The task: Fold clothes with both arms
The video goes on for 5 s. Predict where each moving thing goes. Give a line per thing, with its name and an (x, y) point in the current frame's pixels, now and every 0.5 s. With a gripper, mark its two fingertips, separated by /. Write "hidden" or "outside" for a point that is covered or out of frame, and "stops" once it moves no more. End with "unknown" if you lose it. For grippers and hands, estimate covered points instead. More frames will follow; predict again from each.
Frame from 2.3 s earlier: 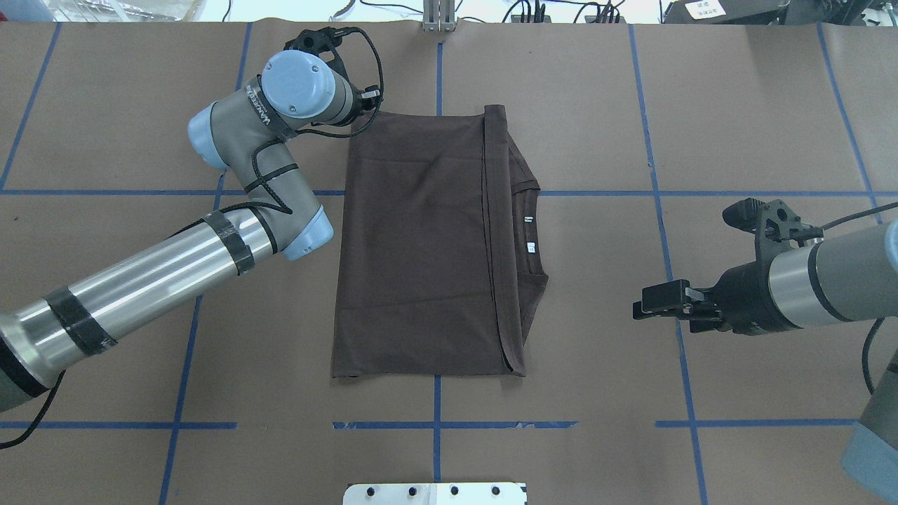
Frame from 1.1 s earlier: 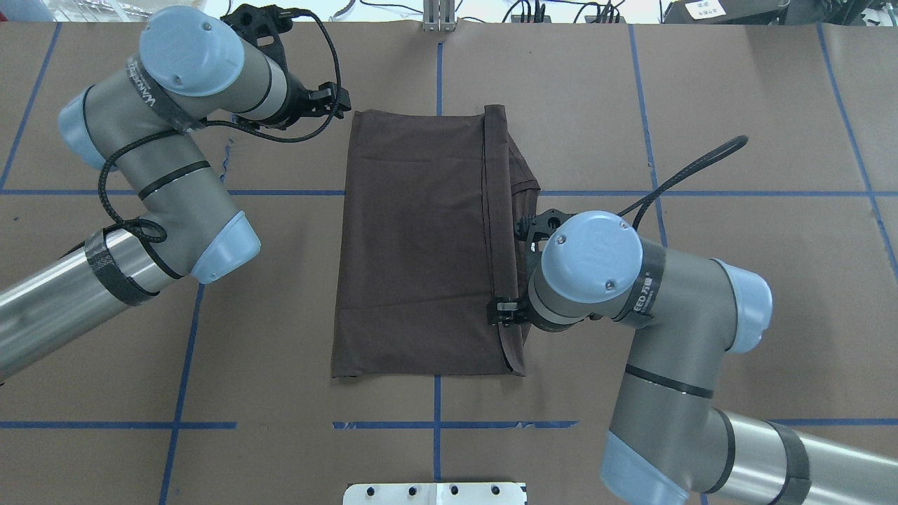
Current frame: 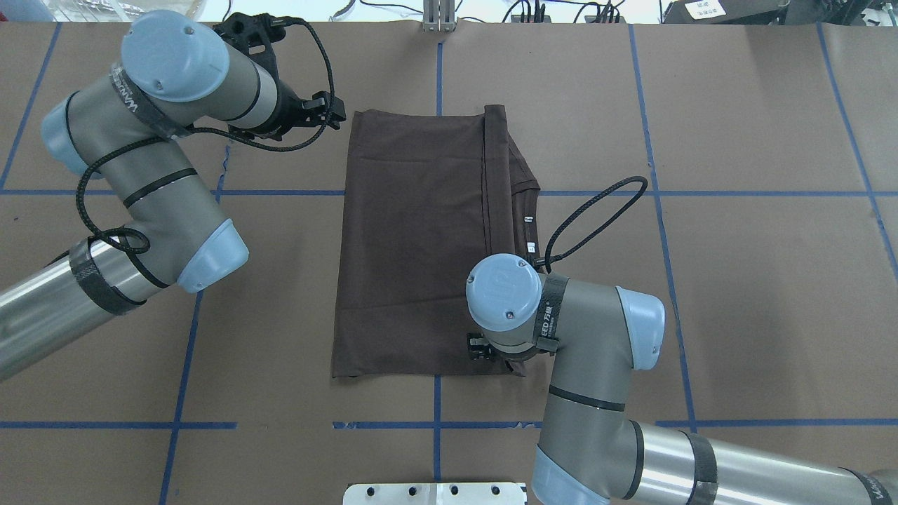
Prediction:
robot's left gripper: (282, 133)/(335, 123) (283, 134)/(336, 125) (285, 135)/(338, 125) (286, 134)/(339, 124) (289, 137)/(342, 126) (289, 137)/(342, 127) (288, 140)/(341, 131) (291, 143)/(344, 132) (310, 237)/(359, 211) (346, 382)/(390, 347) (329, 391)/(371, 358)
robot's right gripper: (495, 355)/(548, 350) (508, 351)/(561, 345) (546, 337)/(599, 329) (580, 312)/(634, 303) (522, 237)/(575, 230) (491, 193)/(540, 188) (515, 189)/(563, 183) (551, 172)/(599, 165) (534, 167)/(586, 164) (536, 207)/(591, 213) (524, 221)/(580, 230)

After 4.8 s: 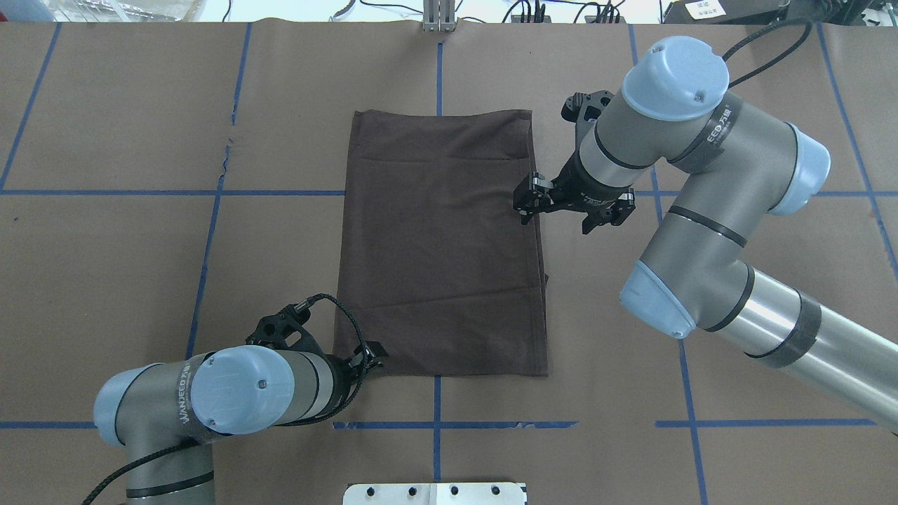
robot's left gripper: (335, 396)/(378, 362) (320, 377)/(361, 344) (320, 370)/(356, 341) (326, 373)/(359, 346) (337, 368)/(354, 355) (348, 362)/(350, 360) stops
robot's right gripper: (526, 219)/(582, 228) (522, 222)/(578, 231) (522, 223)/(578, 231) (524, 223)/(579, 231) (523, 222)/(579, 231) (521, 226)/(576, 237) (492, 267)/(542, 295) (502, 312)/(547, 343) (513, 339)/(558, 368) (513, 350)/(558, 377) (514, 354)/(551, 376)

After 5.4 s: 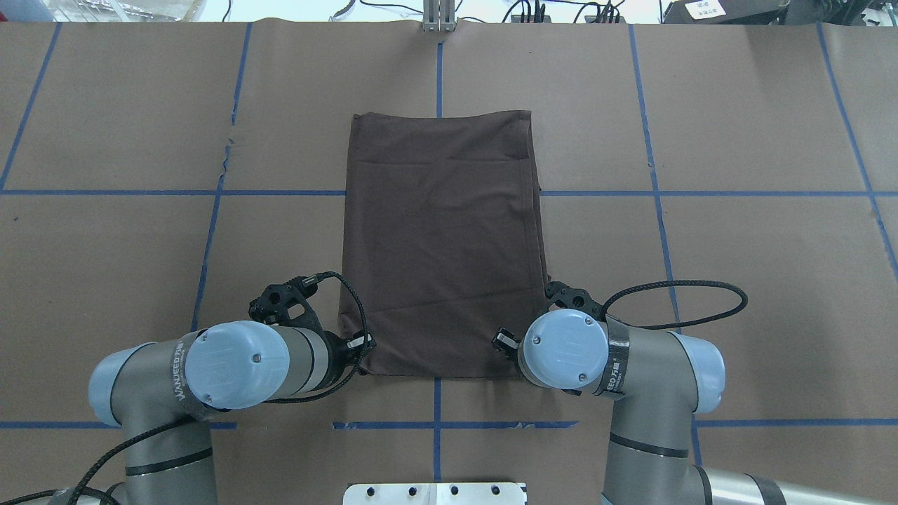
dark brown T-shirt: (443, 245) (443, 245) (443, 245) (442, 250) (438, 267) (439, 287) (439, 267) (436, 231) (435, 215) stops
robot's left gripper: (353, 356)/(355, 355) (354, 356)/(355, 355) (354, 356)/(355, 355) (353, 356)/(355, 355) (359, 378)/(361, 377) (368, 404)/(370, 403) (367, 314)/(369, 313) (354, 175)/(357, 173) (326, 153)/(346, 140) (289, 143)/(330, 120) (123, 110)/(176, 104)
robot's right gripper: (514, 354)/(549, 375) (510, 354)/(537, 370) (516, 355)/(518, 356) (509, 351)/(511, 352) (515, 383)/(517, 384) (513, 392)/(514, 393) (516, 272)/(518, 273) (493, 161)/(496, 162) (497, 131)/(526, 146) (517, 101)/(561, 123) (700, 95)/(755, 99)

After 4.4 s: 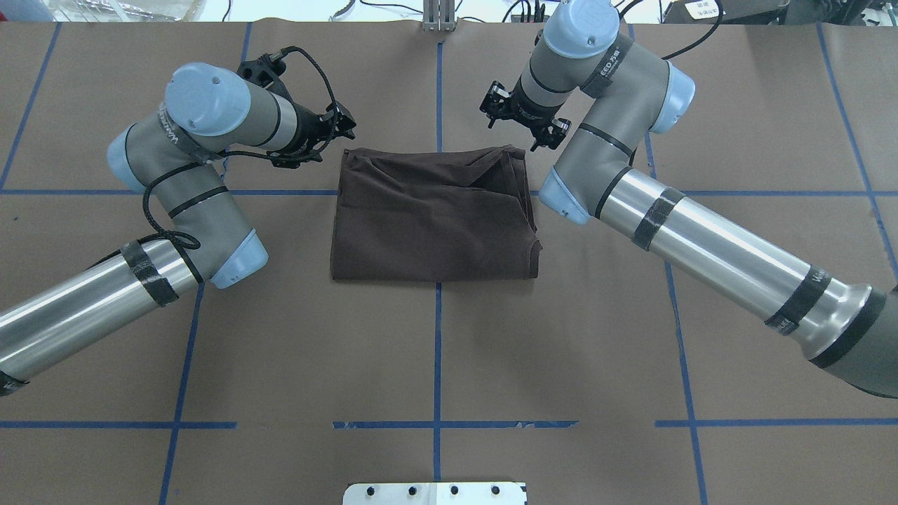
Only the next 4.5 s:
robot's left gripper: (301, 147)/(342, 122) (168, 116)/(217, 105) outside outside outside outside outside outside outside outside
robot's right gripper: (505, 109)/(547, 131) (650, 89)/(703, 97) outside outside outside outside outside outside stops

